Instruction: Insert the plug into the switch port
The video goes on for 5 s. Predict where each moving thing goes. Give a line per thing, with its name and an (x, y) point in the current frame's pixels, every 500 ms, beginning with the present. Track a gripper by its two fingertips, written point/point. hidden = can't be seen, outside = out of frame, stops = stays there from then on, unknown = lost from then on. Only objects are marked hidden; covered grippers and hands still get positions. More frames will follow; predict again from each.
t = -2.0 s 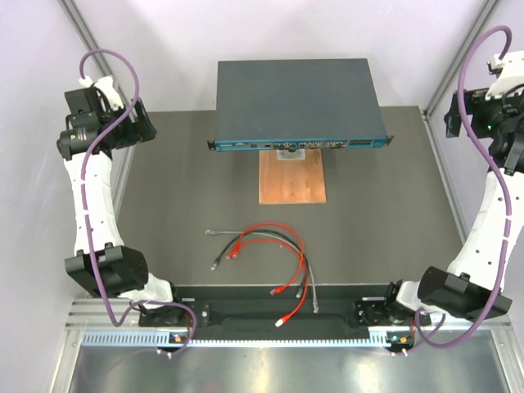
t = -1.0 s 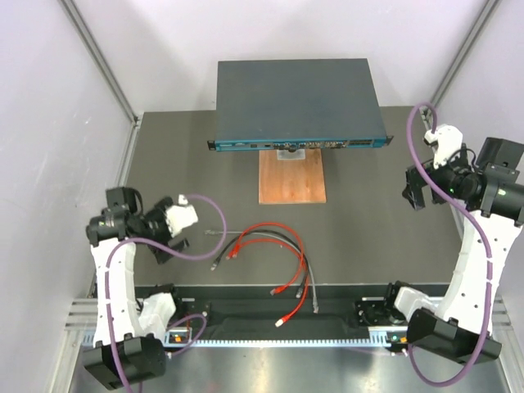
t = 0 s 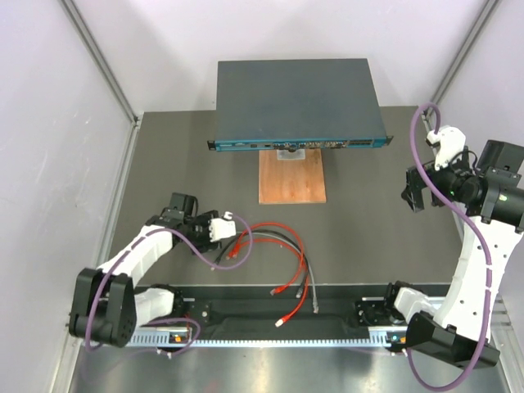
red ethernet cable: (286, 228) (286, 228) (286, 228) (286, 228) (286, 228) (287, 228) (291, 227) (299, 219) (294, 219) (308, 217) (327, 217)
robot's left gripper: (210, 230)/(212, 248) (216, 227)/(216, 227) (218, 214)/(221, 234) (255, 228)/(257, 244) (297, 232)/(293, 248) (303, 232)/(299, 243) (303, 237)/(302, 239) (308, 223)/(308, 223) (310, 214)/(310, 214) (319, 211)/(319, 211) (339, 213)/(339, 213)
robot's right gripper: (403, 194)/(435, 181) (400, 192)/(432, 179) (396, 189)/(427, 177) (395, 192)/(426, 181) (395, 196)/(426, 187) (396, 199)/(427, 189) (395, 198)/(425, 187) (387, 197)/(416, 182) (375, 209)/(393, 184) (367, 207)/(382, 187) (368, 181)/(382, 166)

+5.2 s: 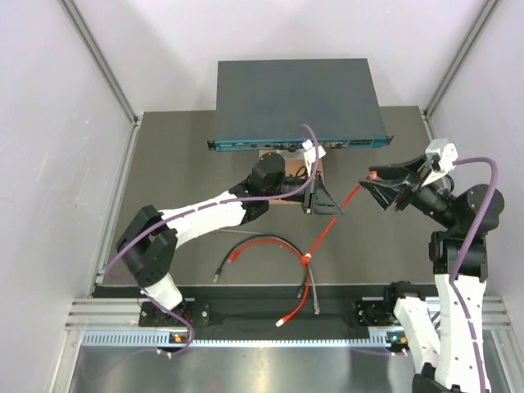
red ethernet cable: (336, 217) (340, 219) (333, 257) (332, 269) (331, 272) (329, 271) (321, 272) (315, 269) (324, 250) (346, 250) (367, 250)
robot's left gripper: (345, 213)/(345, 214) (336, 206)/(342, 216) (323, 178)/(324, 203) (334, 192)/(333, 209) (339, 192)/(339, 205) (342, 196)/(341, 200) (339, 199)/(338, 202) (305, 180)/(307, 182) (308, 170)/(310, 171) (330, 169)/(332, 169) (336, 167)/(338, 167)
robot's right gripper: (361, 177)/(370, 167) (359, 169)/(359, 169) (334, 206)/(334, 206) (327, 217)/(327, 217) (325, 219)/(325, 219) (324, 220)/(324, 220) (324, 217)/(327, 199) (347, 175)/(368, 148) (350, 173)/(359, 160) (339, 184)/(345, 173) (335, 189)/(340, 180)

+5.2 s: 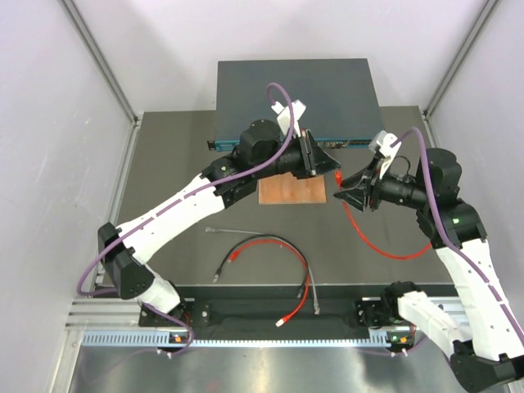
red ethernet cable: (377, 250) (379, 239) (390, 249) (405, 245) (407, 227) (407, 218) (398, 221) (389, 225) (384, 223) (382, 212) (385, 202)
robot's left gripper: (338, 166)/(340, 166) (341, 164)/(343, 164) (324, 150)/(343, 154) (305, 142)/(326, 156) (288, 139)/(309, 155) (288, 141)/(308, 155) (293, 142)/(310, 152) (323, 163)/(335, 165) (336, 167)/(337, 167) (330, 156)/(331, 156) (332, 153)/(332, 152)
robot's right gripper: (334, 192)/(339, 184) (338, 186)/(338, 186) (354, 196)/(354, 196) (371, 189)/(371, 189) (369, 178)/(369, 178) (372, 174)/(372, 174) (364, 176)/(364, 176) (340, 191)/(340, 191) (335, 190)/(335, 190) (339, 189)/(343, 183) (336, 177)/(340, 170)

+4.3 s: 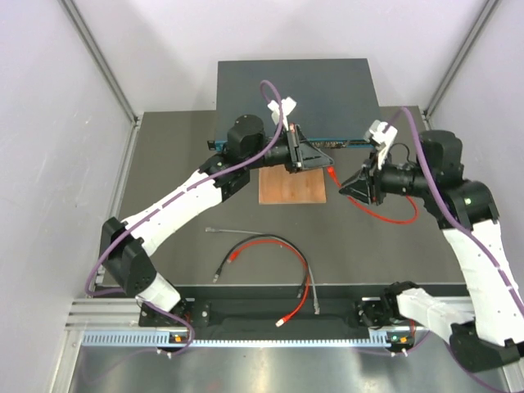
red ethernet cable: (382, 218) (382, 202) (389, 204) (396, 206) (412, 212) (413, 203) (411, 194) stops
robot's left gripper: (332, 161)/(333, 161) (332, 153)/(332, 153) (332, 152)/(332, 152) (329, 155)/(334, 150) (306, 139)/(320, 138) (284, 135)/(302, 135) (281, 137)/(300, 137) stops
robot's right gripper: (339, 189)/(341, 186) (336, 181)/(341, 173) (335, 173)/(338, 169) (337, 173)/(337, 173) (372, 181)/(372, 181) (377, 175)/(377, 175) (374, 165)/(374, 165) (375, 162)/(375, 162) (373, 161)/(373, 161) (372, 160)/(372, 160) (376, 158)/(376, 158)

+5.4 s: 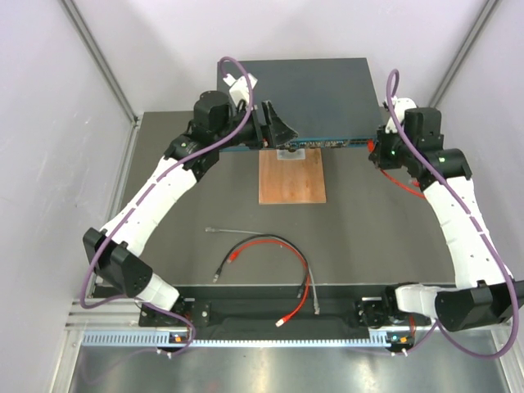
black ethernet cable: (275, 237) (275, 237) (275, 237) (275, 237) (275, 237) (275, 237) (275, 237) (275, 237) (247, 236) (224, 235) (224, 236)
robot's left gripper: (278, 136)/(297, 135) (274, 135)/(291, 130) (273, 132)/(291, 128) (270, 138)/(287, 140) (263, 206)/(265, 233) (283, 287)/(274, 301) (289, 265)/(282, 278) (308, 256)/(302, 267) (299, 257)/(298, 258) (270, 238)/(262, 251) (306, 258)/(298, 267)
robot's right gripper: (372, 156)/(372, 156) (373, 155)/(373, 155) (372, 154)/(372, 154) (372, 144)/(398, 141) (369, 178)/(400, 165) (361, 202)/(388, 189) (361, 203)/(388, 190) (361, 208)/(387, 194) (362, 211)/(389, 198) stops

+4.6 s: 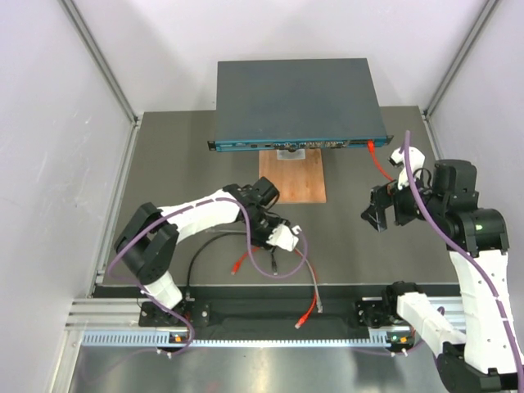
grey ethernet cable: (285, 242) (285, 242) (286, 241) (287, 222) (292, 203) (302, 198) (316, 199) (323, 193) (342, 201) (355, 216) (355, 224)
robot's left gripper: (275, 238)/(267, 251) (307, 259)/(299, 268) (310, 266)/(309, 267) (317, 241)/(317, 241) (312, 177)/(312, 177) (322, 159)/(322, 160) (336, 163)/(336, 163) (339, 160)/(339, 160) (311, 131)/(315, 135) (331, 171)/(333, 168) (336, 180)/(338, 173)
robot's right gripper: (363, 214)/(390, 199) (363, 212)/(390, 199) (364, 210)/(391, 198) (363, 205)/(390, 192) (367, 173)/(388, 157) (356, 145)/(366, 133) (346, 137)/(352, 127) (344, 131)/(344, 131) (354, 139)/(354, 139) (350, 161)/(350, 161) (347, 170)/(347, 170)

